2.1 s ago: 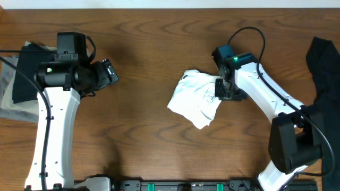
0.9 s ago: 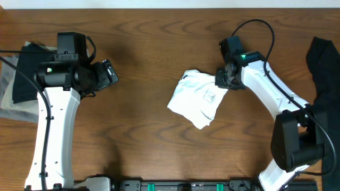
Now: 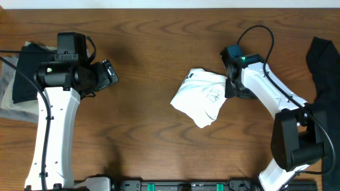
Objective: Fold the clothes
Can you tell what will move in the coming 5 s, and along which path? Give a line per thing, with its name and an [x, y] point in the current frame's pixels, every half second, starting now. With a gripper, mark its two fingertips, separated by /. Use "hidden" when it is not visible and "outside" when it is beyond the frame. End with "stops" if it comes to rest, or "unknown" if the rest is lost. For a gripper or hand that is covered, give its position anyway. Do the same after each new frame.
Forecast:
robot's right gripper: [235, 94]/[255, 95] [212, 86]/[213, 86] [195, 111]/[202, 111] [204, 113]/[213, 111] [207, 118]/[210, 118] [210, 119]/[210, 119] [224, 126]/[227, 125] [227, 109]/[236, 109] [204, 84]/[220, 85] [207, 90]/[215, 91] [204, 92]/[211, 93]

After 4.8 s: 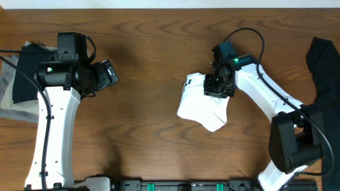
folded white shirt: [206, 100] [206, 100] [206, 100] [210, 102] [215, 104] stops
robot's left gripper: [86, 88]/[112, 75] [86, 88]/[112, 75] [86, 88]/[112, 75] [86, 88]/[112, 75] [89, 88]/[115, 76] [102, 87]/[128, 77] [104, 88]/[129, 78] [123, 84]/[148, 80] [163, 91]/[184, 92] [179, 97]/[197, 98] [188, 100]/[203, 100]
robot's right gripper: [205, 93]/[211, 94] [203, 93]/[210, 95] [207, 96]/[207, 96] [223, 103]/[226, 103] [222, 90]/[230, 92] [230, 83]/[230, 83] [246, 93]/[246, 93] [247, 74]/[267, 81] [243, 71]/[268, 80] stops

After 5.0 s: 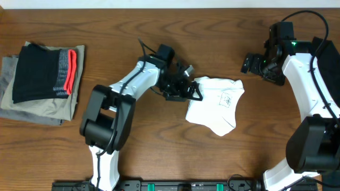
folded white shirt: [215, 104] [215, 104] [219, 106] [220, 106] [207, 100] [177, 86] [147, 72] [113, 61] [74, 54] [56, 58] [43, 64]
robot's left gripper: [188, 100]/[203, 100] [187, 97]/[204, 97] [198, 101]/[214, 100] [206, 103]/[210, 102] [204, 100]/[206, 100] [162, 76]/[164, 76] [128, 67]/[129, 67] [99, 54]/[100, 54] [56, 50]/[58, 50] [21, 65]/[22, 64] [17, 72]/[18, 71]
robot's right gripper: [243, 69]/[268, 78] [243, 70]/[268, 79] [243, 70]/[268, 79] [243, 71]/[268, 80] [243, 71]/[268, 80] [243, 71]/[268, 80] [243, 72]/[268, 81] [243, 74]/[268, 83] stops

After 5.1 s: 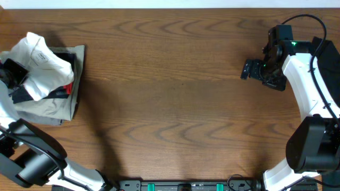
folded white shirt: [40, 66] [45, 72] [44, 74] [44, 76] [44, 77] [46, 79] [46, 79] [47, 78] [49, 77] stops
robot's left gripper: [18, 75]/[20, 73] [25, 86]/[27, 79] [21, 97]/[29, 73] outside [37, 45]/[38, 43] [49, 46]/[52, 43] [38, 48]/[39, 47] [56, 72]/[57, 71] [64, 66]/[65, 66] [39, 52]/[39, 52] [24, 66]/[25, 65]

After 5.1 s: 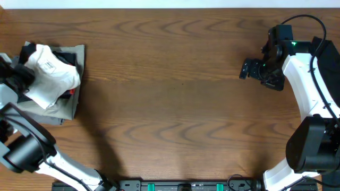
robot's left gripper: [28, 71]/[29, 70] [19, 67]/[22, 65] [14, 47]/[18, 44] [53, 53]/[57, 50] [51, 48]/[56, 44] [65, 70]/[68, 67] [77, 73]/[79, 71] [61, 66]/[78, 54] [74, 61]/[102, 62] [123, 67]/[153, 80] [87, 73]/[124, 76]
robot's right gripper: [241, 76]/[266, 85] [241, 78]/[266, 87] [241, 78]/[266, 87] [241, 79]/[266, 88] [241, 79]/[266, 88] [241, 77]/[265, 86] [241, 77]/[265, 86] [241, 76]/[265, 84] [252, 66]/[280, 76] [262, 86]/[295, 96] [271, 97]/[304, 108]

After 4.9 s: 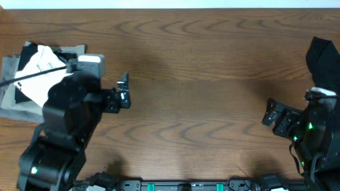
robot's left gripper: [90, 73]/[126, 76] [88, 74]/[124, 76] [89, 74]/[125, 76] [89, 74]/[125, 76] [89, 74]/[125, 76] [89, 74]/[125, 76] [89, 74]/[125, 76] [89, 74]/[125, 76] [89, 74]/[125, 76] [90, 78]/[126, 80] [100, 93]/[130, 91]
robot's right gripper: [270, 98]/[303, 108] [272, 95]/[305, 107] [272, 97]/[304, 109] [275, 102]/[307, 115] [271, 100]/[295, 111] [260, 100]/[286, 105] [257, 103]/[284, 108] [252, 105]/[280, 106] stops

